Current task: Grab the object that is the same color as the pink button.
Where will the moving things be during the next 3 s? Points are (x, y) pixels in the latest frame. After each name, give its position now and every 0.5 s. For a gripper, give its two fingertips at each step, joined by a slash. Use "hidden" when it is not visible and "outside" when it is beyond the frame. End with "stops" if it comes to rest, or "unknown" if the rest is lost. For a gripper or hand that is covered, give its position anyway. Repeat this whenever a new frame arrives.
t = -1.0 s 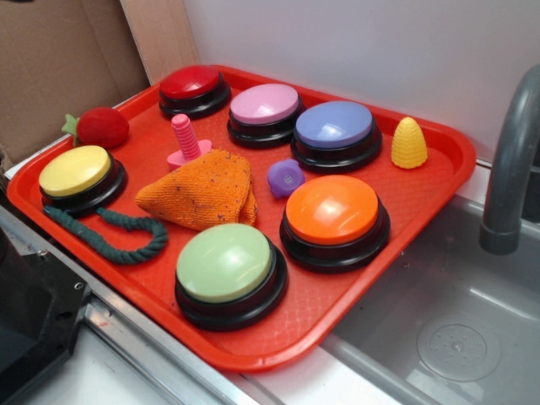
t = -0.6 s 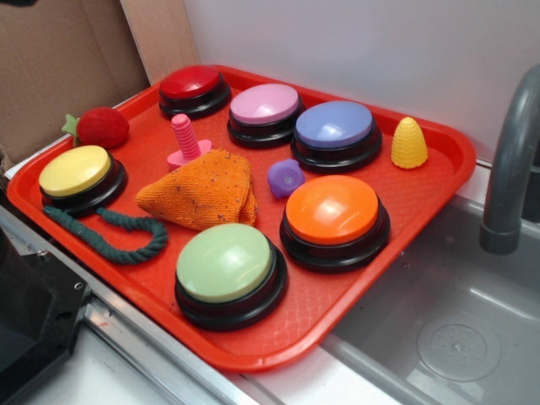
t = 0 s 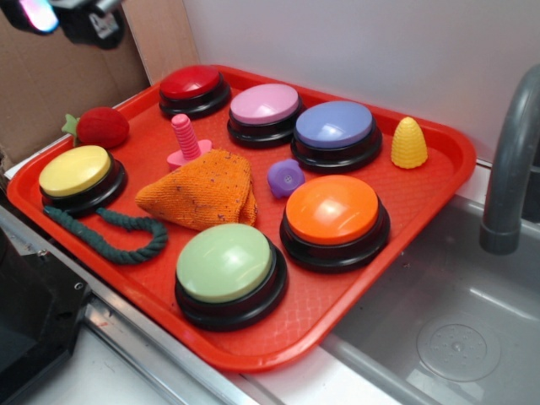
pink plastic toy bolt: (187, 146) (187, 146) (187, 146) (183, 148) (178, 150) (169, 105) (157, 30)
robot's right gripper: (57, 35)/(109, 45) (117, 87)/(175, 91) (158, 121)/(211, 128) (168, 143)/(217, 149) (176, 150)/(208, 155) (165, 129)/(192, 132) (156, 29)/(184, 28)

